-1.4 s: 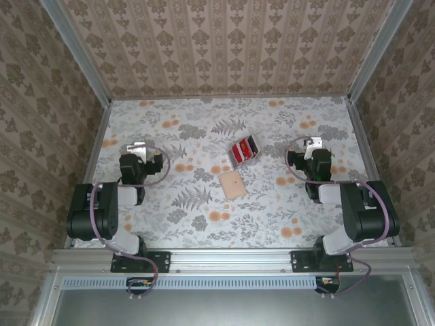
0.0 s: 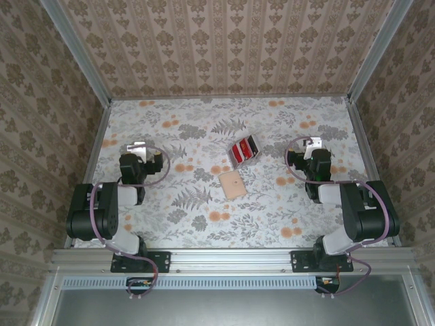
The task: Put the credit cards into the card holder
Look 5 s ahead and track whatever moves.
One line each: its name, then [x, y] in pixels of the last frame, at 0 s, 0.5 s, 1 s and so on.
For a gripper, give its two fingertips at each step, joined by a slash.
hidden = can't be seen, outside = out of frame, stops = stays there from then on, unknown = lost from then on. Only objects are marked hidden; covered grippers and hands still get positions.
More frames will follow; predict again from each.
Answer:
robot's left gripper: [133, 154]/[156, 154] [133, 151]/[156, 151] [130, 146]/[154, 143] [172, 161]/[193, 162] [199, 182]/[219, 184] [200, 183]/[219, 182] [194, 181]/[213, 178] [195, 181]/[213, 178] [198, 182]/[216, 178] [204, 181]/[221, 177] [211, 180]/[227, 177]
robot's right gripper: [290, 149]/[314, 149] [292, 145]/[316, 144] [287, 143]/[308, 147] [259, 160]/[279, 161] [243, 178]/[258, 177] [230, 184]/[241, 180] [231, 183]/[240, 179] [234, 182]/[236, 180] [235, 182]/[235, 182] [241, 178]/[241, 178] [238, 176]/[239, 176]

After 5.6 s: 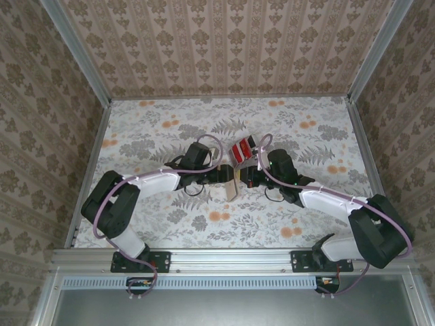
tan card holder wallet: [232, 186] [229, 187] [229, 186] [225, 186] [223, 185] [223, 185] [223, 188] stops
robot's left gripper: [217, 177]/[232, 175] [219, 177]/[231, 175] [219, 179]/[225, 178] [211, 179]/[212, 179] [210, 176]/[211, 176] [212, 174]/[213, 174] [213, 179]/[214, 179] [209, 179]/[210, 179] stops
robot's right gripper: [238, 172]/[239, 172] [238, 172]/[239, 172] [244, 171]/[244, 171] [252, 173]/[254, 173] [252, 174]/[258, 174] [250, 160]/[257, 159] [240, 171]/[247, 170] [233, 188]/[241, 189] [232, 188]/[239, 189] [230, 187]/[237, 188] [228, 187]/[235, 188]

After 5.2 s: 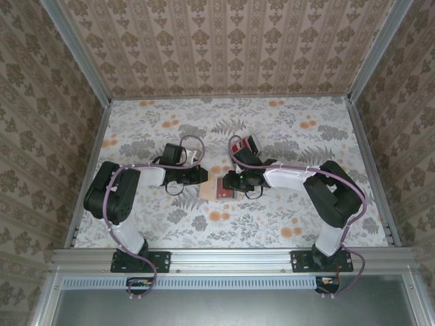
robot's left gripper: [208, 178]/[210, 178] [209, 179]/[210, 179] [209, 179]/[210, 179] [209, 180]/[210, 180] [209, 180]/[210, 180] [209, 180]/[210, 180] [208, 180]/[211, 179] [196, 176]/[202, 174] [193, 171]/[200, 170] [217, 149]/[225, 149] [225, 156]/[232, 156]
robot's right gripper: [224, 186]/[232, 187] [208, 178]/[215, 179] [225, 183]/[233, 184] [230, 189]/[238, 190] [226, 188]/[234, 189] [212, 179]/[220, 180] [211, 180]/[219, 181] [214, 182]/[221, 182] [236, 161]/[244, 162] [253, 140]/[265, 140] [247, 144]/[258, 144]

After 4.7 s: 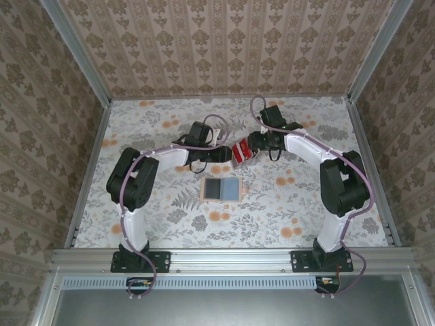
robot's left gripper: [223, 156]/[231, 156] [225, 160]/[233, 160] [226, 161]/[233, 161] [226, 161]/[233, 161] [226, 161]/[233, 161] [226, 161]/[233, 161] [226, 161]/[233, 162] [226, 161]/[232, 161] [225, 160]/[232, 160] [219, 158]/[226, 159] [208, 152]/[216, 152]
robot's right gripper: [252, 144]/[264, 144] [245, 146]/[255, 146] [243, 147]/[253, 147] [244, 149]/[254, 149] [245, 150]/[255, 149] [249, 149]/[255, 149] [251, 148]/[256, 148] [254, 147]/[256, 147] [259, 146]/[260, 146] [259, 142]/[260, 142] [252, 143]/[252, 143]

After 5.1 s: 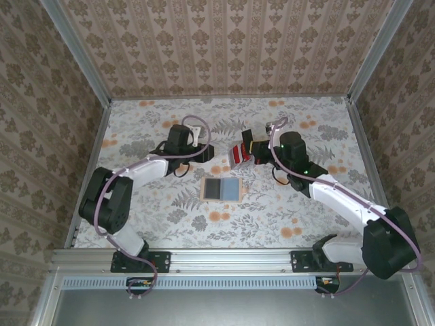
tan card holder wallet: [221, 190] [221, 190] [221, 190] [221, 189] [221, 188] [223, 188] [224, 187] [226, 187] [227, 187] stops
black credit card: [248, 141] [228, 176] [225, 198] [223, 193] [222, 189] [223, 188] [224, 187] stops
robot's left gripper: [205, 150]/[213, 151] [188, 169]/[196, 169] [188, 182]/[196, 182] [197, 185]/[202, 185] [201, 185]/[205, 186] [202, 186]/[204, 186] [203, 186]/[204, 186] [204, 187]/[205, 187] stops
robot's right gripper: [251, 143]/[252, 143] [233, 175]/[233, 175] [229, 196]/[229, 197] [228, 194]/[228, 194] [226, 189]/[227, 189] [228, 186]/[228, 186] [227, 186]/[228, 186] [224, 186]/[229, 188] [233, 181]/[239, 182] [232, 179]/[233, 179] [229, 183]/[230, 183]

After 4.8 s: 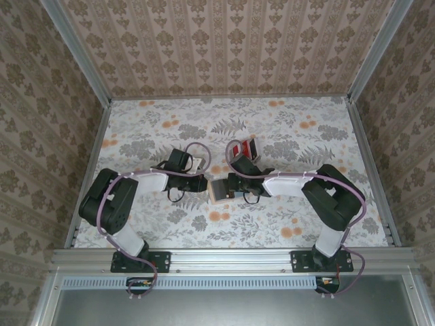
tan card holder wallet: [229, 188] [230, 188] [231, 189] [230, 190] [226, 192] [224, 195] [224, 194] [219, 192] [215, 190] [209, 189] [206, 190]
black credit card: [227, 188] [227, 188] [227, 189] [224, 189] [219, 191] [215, 193] [215, 192] [213, 194] [211, 196] [212, 193] hidden
robot's left gripper: [206, 186]/[207, 186] [209, 185]/[210, 185] [208, 182]/[209, 182] [208, 181]/[210, 182] [210, 184]/[212, 184] [210, 183]/[211, 184] [209, 166]/[211, 166] [211, 170]/[214, 170] [197, 189]/[200, 189] [197, 201]/[200, 201] [212, 208]/[215, 208]
robot's right gripper: [231, 182]/[232, 182] [227, 183]/[228, 183] [227, 176]/[229, 176] [231, 190]/[233, 190] [224, 194]/[226, 194] [221, 195]/[223, 196] [223, 213]/[226, 212] [232, 213]/[234, 213] [228, 196]/[231, 196] [218, 182]/[220, 182] [206, 176]/[209, 176]

